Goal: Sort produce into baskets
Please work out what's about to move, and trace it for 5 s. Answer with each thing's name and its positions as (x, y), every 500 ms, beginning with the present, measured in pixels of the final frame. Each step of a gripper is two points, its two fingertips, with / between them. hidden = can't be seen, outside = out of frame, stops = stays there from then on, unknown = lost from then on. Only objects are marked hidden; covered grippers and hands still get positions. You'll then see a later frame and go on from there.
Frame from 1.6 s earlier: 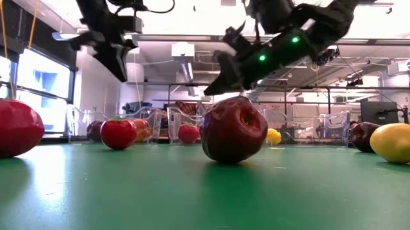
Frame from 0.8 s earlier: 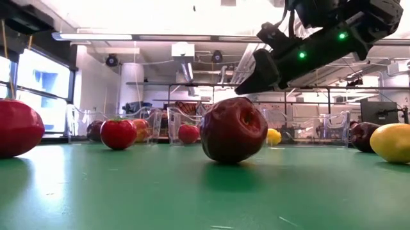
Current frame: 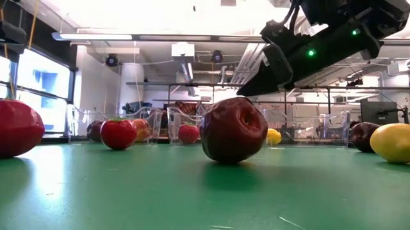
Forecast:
orange-yellow mango: hidden hidden hidden hidden hidden hidden (127, 23) (184, 45) (195, 47) (201, 46) (200, 49)
robot's left gripper: outside outside outside outside outside outside (143, 41)/(127, 37) (191, 62)/(182, 59) (203, 57)/(199, 57) (204, 55)/(202, 55) (200, 62)/(200, 61)
robot's right gripper: (237, 95)/(237, 95) (239, 97)/(239, 97) (240, 99)/(240, 99) (240, 99)/(240, 99) (240, 99)/(240, 99) (236, 95)/(236, 95) (231, 90)/(231, 90) (230, 89)/(230, 89) (227, 89)/(227, 89) (225, 75)/(225, 75) (215, 58)/(215, 58)

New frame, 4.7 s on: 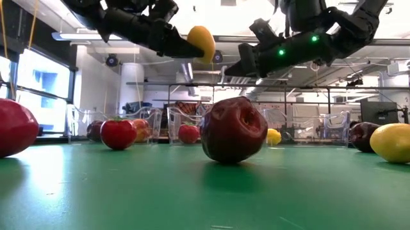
orange-yellow mango: (201, 45) (199, 51) (199, 52) (198, 52) (196, 52) (194, 59) (192, 68) (192, 69) (192, 69) (194, 63) (197, 58)
robot's left gripper: (203, 56)/(203, 55) (200, 63)/(200, 62) (200, 63)/(200, 62) (199, 63)/(200, 63) (199, 65)/(198, 63) (196, 71)/(196, 70) (192, 78)/(192, 78) (192, 79)/(192, 79) (192, 79)/(192, 80) (196, 74)/(195, 74) (199, 68)/(197, 68)
robot's right gripper: (225, 73)/(225, 73) (210, 58)/(210, 58) (210, 59)/(216, 61) (207, 61)/(215, 64) (205, 60)/(211, 64) (208, 55)/(215, 60) (206, 53)/(212, 58) (208, 57)/(212, 60) (210, 60)/(215, 63) (197, 42)/(206, 49) (190, 42)/(200, 48)

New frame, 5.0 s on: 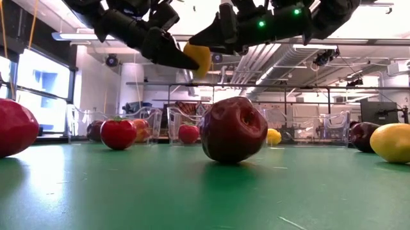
orange-yellow mango: (197, 58) (202, 48) (206, 51) (210, 55) (229, 67) (256, 86) (280, 106) (287, 123) (291, 131) stops
clear plastic basket: (306, 128) (306, 128) (306, 128) (306, 128) (306, 128) (306, 128) (306, 128) (306, 128) (306, 128) (304, 125) (300, 122)
robot's left gripper: (199, 68)/(197, 68) (205, 59)/(204, 57) (213, 65)/(212, 65) (212, 68)/(211, 67) (202, 77)/(203, 79) (201, 76)/(202, 79) (202, 76)/(203, 78) (202, 75)/(203, 78) (202, 75)/(203, 78) (199, 77)/(202, 79) (197, 76)/(202, 79)
robot's right gripper: (190, 42)/(200, 48) (190, 42)/(199, 49) (192, 46)/(199, 50) (193, 47)/(199, 50) (202, 41)/(210, 44) (241, 82)/(250, 80) (266, 110)/(275, 109) (272, 131)/(280, 128) (278, 134)/(288, 131) (280, 140)/(291, 136) (273, 122)/(284, 119)

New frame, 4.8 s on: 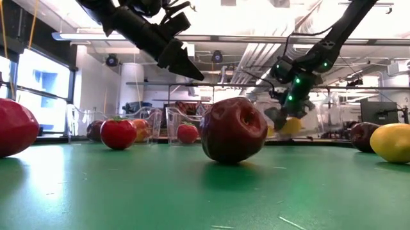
orange-yellow mango: (289, 126) (295, 134) (297, 134) (298, 134) (300, 135) stops
clear plastic basket: (300, 119) (299, 126) (299, 126) (299, 126) (303, 127) (309, 128) stops
yellow lemon: (265, 131) (277, 134) stops
robot's right gripper: (276, 130)/(286, 126) (271, 120)/(282, 117) (290, 118)/(295, 117) (323, 129)/(324, 129) (335, 133)/(335, 133) (320, 111)/(320, 111) (294, 94)/(294, 94) (298, 109)/(298, 109) (297, 116)/(297, 116) (304, 104)/(304, 104) (395, 67)/(389, 74)

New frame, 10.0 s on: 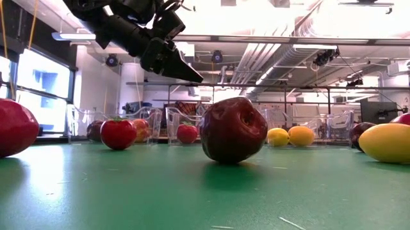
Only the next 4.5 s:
yellow mango with green stem: (391, 143) (392, 143) (392, 143) (392, 143) (392, 143) (391, 143) (390, 143) (388, 143) (382, 143) (380, 142)
red tomato with green stem: (407, 134) (409, 134) (409, 134) (409, 134) (408, 134) (391, 135) (375, 136) (350, 136) (331, 136) (318, 135)
robot's right gripper: outside outside outside outside outside outside outside (377, 136)/(377, 136) (335, 122)/(333, 116) (311, 114)/(309, 109)

